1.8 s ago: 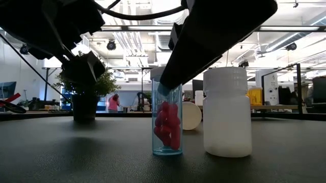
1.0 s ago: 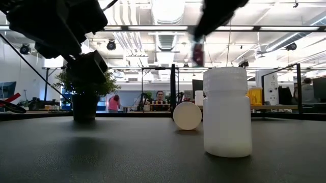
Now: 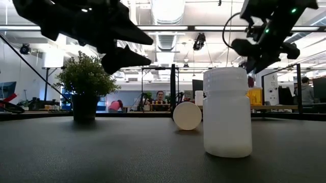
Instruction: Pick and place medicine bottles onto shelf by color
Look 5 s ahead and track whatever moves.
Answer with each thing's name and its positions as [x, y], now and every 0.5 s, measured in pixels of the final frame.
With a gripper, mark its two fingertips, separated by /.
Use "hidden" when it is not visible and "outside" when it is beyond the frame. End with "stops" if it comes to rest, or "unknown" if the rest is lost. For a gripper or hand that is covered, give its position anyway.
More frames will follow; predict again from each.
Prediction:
blue bottle with red pills: [250, 79] [247, 88] [246, 93] hidden hidden hidden hidden hidden hidden hidden hidden
left gripper: [151, 62]/[153, 42] [154, 61]/[157, 42] [155, 60]/[159, 42] [155, 60]/[159, 42] [155, 60]/[159, 42] [155, 60]/[159, 42] [155, 60]/[159, 42] [155, 59]/[157, 38] [154, 57]/[154, 31] [153, 55]/[151, 25] [143, 47]/[133, 7]
right gripper: [247, 73]/[255, 73] [243, 83]/[252, 84] [240, 90]/[249, 91] [238, 91]/[247, 91] [237, 91]/[247, 91] [235, 91]/[247, 91] [233, 86]/[249, 87] outside outside outside outside

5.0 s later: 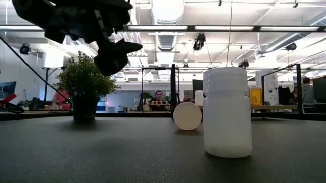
white medicine bottle: [227, 112] [227, 112] [227, 112] [227, 112] [227, 112] [227, 113] [224, 113] [224, 113] [231, 83] [218, 65] [212, 79]
left gripper: [143, 47]/[133, 7] [132, 44]/[121, 2] [137, 48]/[131, 5] [138, 49]/[133, 7] [138, 50]/[134, 8] [138, 51]/[134, 9] [137, 53]/[133, 11] [136, 55]/[131, 13] [136, 55]/[131, 13] [141, 56]/[136, 18] [157, 65]/[160, 41]
right gripper: outside [214, 9]/[227, 0] [236, 3]/[250, 0] [228, 27]/[242, 11] [220, 52]/[236, 24] [209, 72]/[229, 44] [188, 81]/[201, 61] [193, 85]/[202, 75] [209, 70]/[213, 59] [208, 56]/[226, 58] [205, 73]/[217, 73]

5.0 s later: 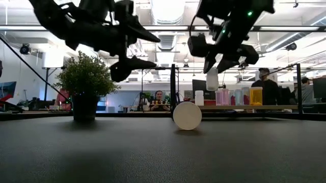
white medicine bottle: [212, 79] [216, 85] [209, 88] [205, 96] stops
left gripper: [157, 65]/[160, 41] [157, 69]/[161, 52] [156, 69]/[159, 51] [155, 70]/[157, 51] [155, 70]/[157, 51] [155, 70]/[157, 51] [155, 69]/[157, 51] [154, 68]/[156, 49] [154, 67]/[156, 46] [153, 65]/[155, 43] [153, 63]/[153, 39]
right gripper: [205, 73]/[217, 73] [209, 81]/[221, 79] [204, 82]/[215, 82] [199, 91]/[211, 91] [200, 92]/[212, 92] [196, 92]/[213, 92] [196, 81]/[211, 80] [220, 61]/[232, 60] [257, 38]/[272, 39] [294, 14]/[312, 18] outside

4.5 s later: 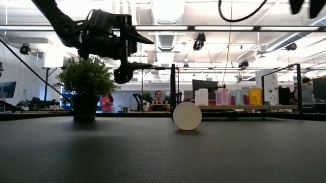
pink medicine bottle: hidden hidden hidden hidden hidden hidden hidden [230, 15] [183, 1] hidden hidden
left gripper: [153, 65]/[155, 43] [153, 63]/[153, 39] [152, 60]/[152, 35] [152, 59]/[151, 32] [154, 59]/[154, 32] [155, 62]/[157, 36] [157, 56]/[156, 30] [167, 15]/[152, 0] [171, 0]/[159, 0] [175, 0]/[166, 0] [176, 0]/[169, 0]
right gripper: [294, 14]/[312, 18] outside outside outside outside outside outside [232, 23]/[238, 28] [180, 3]/[185, 6] [176, 0]/[179, 1] [172, 0]/[176, 0]

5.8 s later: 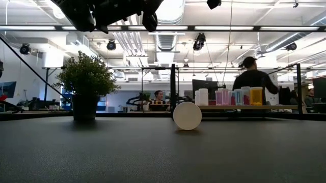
pink medicine bottle: hidden hidden [168, 20] [167, 13] [168, 13] [168, 12] [169, 11] [169, 10] [181, 10] [218, 29] [230, 65]
left gripper: [174, 0]/[171, 0] [173, 0]/[171, 0] [170, 25]/[172, 14] [168, 17]/[171, 5] [168, 17]/[171, 5] [169, 16]/[171, 5] [170, 15]/[172, 3] [172, 15]/[172, 1] [176, 17]/[171, 0] [177, 20]/[171, 0] [178, 16]/[171, 0]
right gripper: [172, 0]/[176, 0] outside outside outside [176, 17]/[177, 0] [172, 12]/[173, 0] [171, 11]/[173, 0] [171, 10]/[173, 0] [181, 6]/[186, 4] [214, 24]/[222, 25] [225, 61]/[234, 59]

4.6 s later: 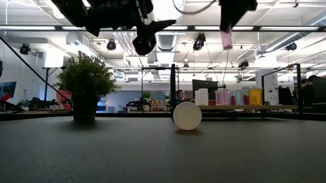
pink medicine bottle: [226, 36] [231, 72] [231, 88] [229, 93] [228, 95] stops
left gripper: [177, 21]/[171, 0] [178, 14]/[171, 0] [175, 19]/[169, 2] [172, 24]/[168, 5] [172, 25]/[168, 6] [172, 24]/[169, 6] [172, 24]/[169, 6] [172, 24]/[169, 6] [172, 24]/[169, 6] [171, 24]/[167, 4] [167, 8]/[156, 1]
right gripper: [222, 32]/[229, 31] [226, 68]/[235, 66] [227, 85]/[236, 83] [225, 90]/[233, 89] [225, 91]/[233, 90] [224, 92]/[232, 92] [223, 90]/[232, 90] [218, 84]/[228, 83] [224, 56]/[235, 58] [243, 22]/[258, 30] [278, 5]/[295, 12]

